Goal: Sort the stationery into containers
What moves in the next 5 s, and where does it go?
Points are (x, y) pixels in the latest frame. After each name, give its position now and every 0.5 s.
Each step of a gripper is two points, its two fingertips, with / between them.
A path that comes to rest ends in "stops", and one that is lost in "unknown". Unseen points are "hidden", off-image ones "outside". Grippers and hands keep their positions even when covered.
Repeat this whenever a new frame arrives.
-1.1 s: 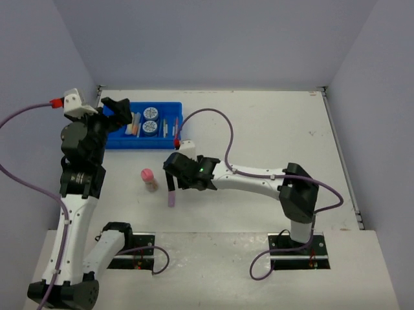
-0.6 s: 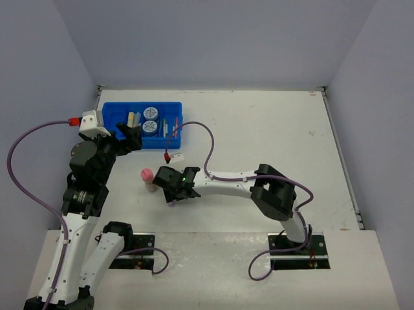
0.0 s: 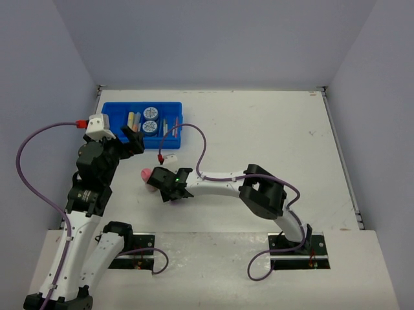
pale purple highlighter: (173, 194) (176, 194) hidden (204, 155) hidden hidden hidden (135, 125) hidden (135, 125) (135, 125)
robot's left gripper: (117, 137)/(141, 132) (122, 137)/(146, 134) (183, 149)/(194, 151) (207, 154)/(209, 155) (209, 141)/(210, 142) (146, 87)/(149, 86) (125, 103)/(127, 103) (126, 112)/(142, 111) (123, 112)/(146, 102) (139, 170)/(161, 161) (140, 185)/(161, 177)
robot's right gripper: (169, 195)/(182, 191) (183, 196)/(188, 195) (201, 167)/(207, 165) (204, 165)/(210, 163) (199, 165)/(223, 158) (220, 158)/(245, 155) (218, 163)/(241, 159) stops

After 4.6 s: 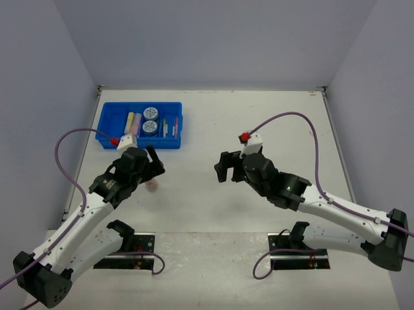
clear tube with pink cap: (149, 180) hidden hidden hidden hidden hidden hidden (114, 126) stops
robot's left gripper: (139, 173)/(161, 164) (140, 185)/(161, 177) (148, 180)/(158, 176) (152, 168)/(162, 167) (119, 123)/(130, 121) (105, 118)/(115, 116) (107, 128)/(117, 127) (105, 127)/(119, 126) (102, 122)/(121, 119) (80, 115)/(108, 106) (104, 143)/(131, 140)
robot's right gripper: (216, 166)/(238, 160) (216, 166)/(239, 161) (216, 167)/(238, 161) (215, 167)/(238, 162) (217, 166)/(239, 161) (220, 166)/(242, 161) (219, 168)/(241, 163) (218, 169)/(241, 163) (218, 170)/(240, 164) (226, 158)/(251, 154) (260, 146)/(288, 147)

